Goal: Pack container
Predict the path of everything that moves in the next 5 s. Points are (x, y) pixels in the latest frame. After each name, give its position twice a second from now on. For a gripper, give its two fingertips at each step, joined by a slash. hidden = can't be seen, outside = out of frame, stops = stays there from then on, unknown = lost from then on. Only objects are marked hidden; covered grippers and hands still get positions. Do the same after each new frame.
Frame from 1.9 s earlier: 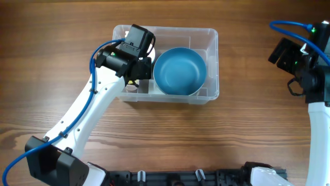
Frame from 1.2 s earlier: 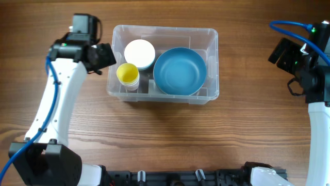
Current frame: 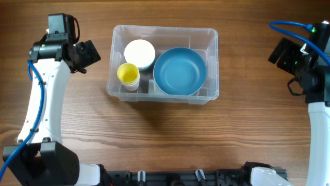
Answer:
robot's left gripper: (67, 68)/(92, 56) (67, 68)/(92, 56) (67, 68)/(92, 56) (67, 68)/(92, 56) (67, 68)/(92, 56) (67, 68)/(92, 56) (67, 68)/(92, 56) (67, 68)/(92, 56) (67, 68)/(92, 56) (67, 68)/(92, 56) (58, 64)/(85, 50)
robot's right gripper: (279, 49)/(310, 64) (284, 48)/(316, 64) (328, 81)/outside (304, 95)/outside (262, 87)/(290, 90) (249, 89)/(275, 92) (232, 96)/(260, 92) (229, 98)/(257, 93) stops

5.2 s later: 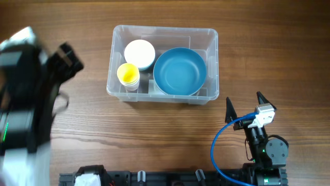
robot's left gripper: (36, 67)/(67, 49) outside/(36, 132) (14, 174)/(52, 166) (44, 151)/(76, 144) (69, 102)/(97, 99) (87, 100)/(111, 97) (85, 100)/(111, 98) stops

